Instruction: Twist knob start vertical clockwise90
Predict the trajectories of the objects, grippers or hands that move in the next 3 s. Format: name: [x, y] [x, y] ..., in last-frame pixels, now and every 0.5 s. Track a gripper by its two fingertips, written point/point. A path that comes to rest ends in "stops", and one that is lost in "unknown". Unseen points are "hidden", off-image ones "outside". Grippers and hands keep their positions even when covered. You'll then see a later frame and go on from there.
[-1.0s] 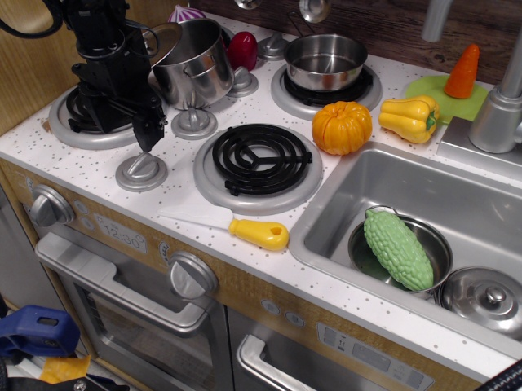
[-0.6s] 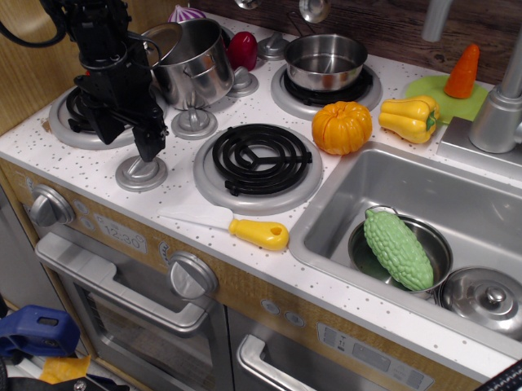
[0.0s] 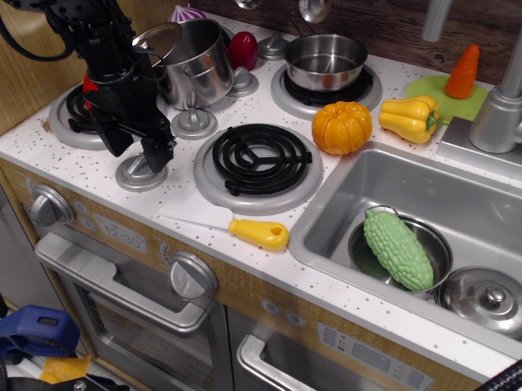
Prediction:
black robot gripper: [117, 156]/[156, 171] [124, 165]/[147, 174] [131, 165]/[143, 170] [137, 165]/[142, 172] [141, 165]/[139, 174] [146, 167]/[136, 173] [148, 167]/[138, 173]

